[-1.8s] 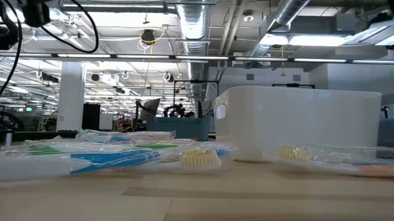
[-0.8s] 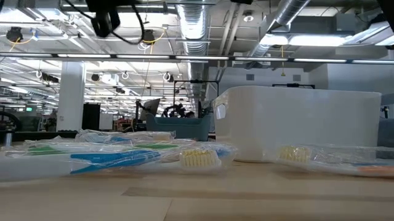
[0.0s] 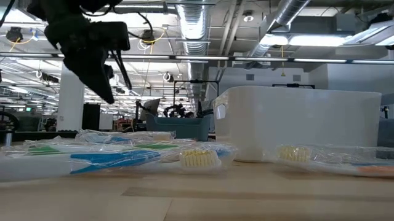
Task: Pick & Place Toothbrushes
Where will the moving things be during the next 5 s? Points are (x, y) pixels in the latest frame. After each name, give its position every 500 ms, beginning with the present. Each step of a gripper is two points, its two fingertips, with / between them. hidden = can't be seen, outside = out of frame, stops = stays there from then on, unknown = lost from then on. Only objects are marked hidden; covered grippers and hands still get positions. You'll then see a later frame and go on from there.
orange toothbrush in clear wrapper: (109, 138) (109, 138) (109, 138) (109, 138) (109, 137) (108, 136) (108, 114) (117, 81) (117, 66) (125, 47) (132, 28)
robot's left gripper: (113, 104)/(111, 101) (103, 122)/(99, 118) (105, 127)/(101, 124) (99, 137)/(94, 134) (95, 148)/(90, 146) (90, 148)/(89, 148) (94, 117)/(94, 116) (104, 87)/(104, 85) (99, 77)/(98, 76) (120, 58)/(119, 56) (131, 45)/(131, 43)
robot's right gripper: outside outside outside outside outside outside outside outside/(191, 5) outside/(168, 1) stops

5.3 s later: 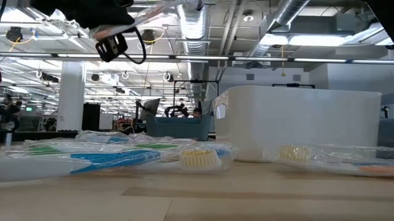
orange toothbrush in clear wrapper: (137, 17) (137, 7) (136, 4) (135, 3) (135, 2) (135, 2) (135, 4) (137, 7) (143, 13) (139, 13) (136, 12)
robot's left gripper: (135, 28)/(134, 26) (134, 14)/(134, 13) (132, 12)/(131, 10) (131, 9)/(130, 7) (131, 9)/(130, 7) (129, 8)/(129, 6) (133, 10)/(132, 9) (132, 14)/(131, 12) (133, 20)/(132, 18) (127, 20)/(127, 18) (123, 16)/(123, 14)
robot's right gripper: outside/(170, 1) outside/(171, 4) outside/(171, 5) outside/(177, 6) outside/(177, 6) outside/(177, 2) outside/(165, 16) outside/(158, 19) (154, 1)/(157, 16) (164, 8)/(166, 21) (163, 10)/(165, 24)

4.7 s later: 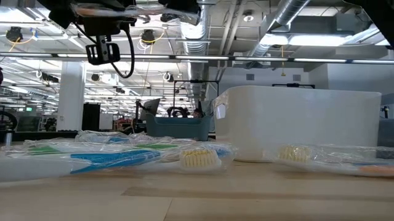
orange toothbrush in clear wrapper: (137, 12) (135, 12) (135, 12) (140, 13) (145, 14) (150, 15) (154, 16) (177, 20) (194, 5) hidden (334, 26)
robot's left gripper: (124, 17)/(124, 15) (122, 14)/(122, 12) (123, 15)/(122, 13) (126, 18)/(126, 17) (129, 20)/(129, 17) (138, 16)/(136, 5) outside outside (153, 3)/outside (162, 5)/outside (164, 0)/outside
robot's right gripper: (165, 8)/(166, 22) (163, 11)/(165, 23) (164, 14)/(165, 21) (169, 18)/(169, 23) (173, 21)/(173, 22) (176, 23)/(176, 24) (181, 26)/(181, 26) (206, 29)/(206, 29) (229, 9)/(229, 9) outside (365, 32)/(364, 32)

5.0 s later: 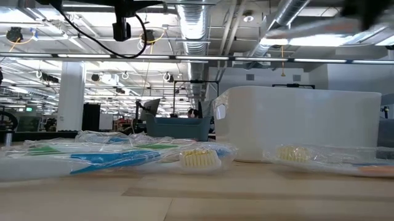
orange toothbrush in clear wrapper: (334, 26) (387, 52) hidden hidden hidden hidden hidden hidden hidden hidden hidden
robot's left gripper: (164, 0)/outside (165, 2)/outside (165, 2)/outside outside outside outside outside outside outside outside outside
robot's right gripper: (365, 32)/(364, 32) outside outside outside outside outside outside (362, 7)/(348, 26) outside outside outside

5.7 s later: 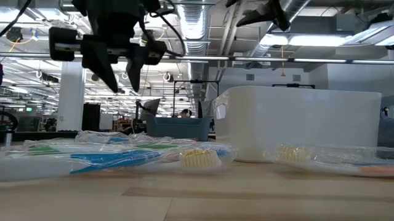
blue toothbrush in clear wrapper: (111, 139) (111, 139) (109, 139) (106, 139) (103, 141) (110, 143) (123, 105) (137, 58) hidden hidden hidden
robot's left gripper: (135, 91)/(117, 92) (128, 120)/(96, 123) (126, 133)/(97, 137) (124, 137)/(101, 141) (117, 139)/(108, 140) (115, 151)/(107, 152) (116, 134)/(116, 134) (130, 66)/(130, 66) outside outside outside
robot's right gripper: (227, 6)/(237, 23) outside/(236, 17) outside/(236, 15) outside/(236, 15) outside/(236, 15) outside/(236, 15) outside/(236, 15) outside/(236, 15) outside outside outside

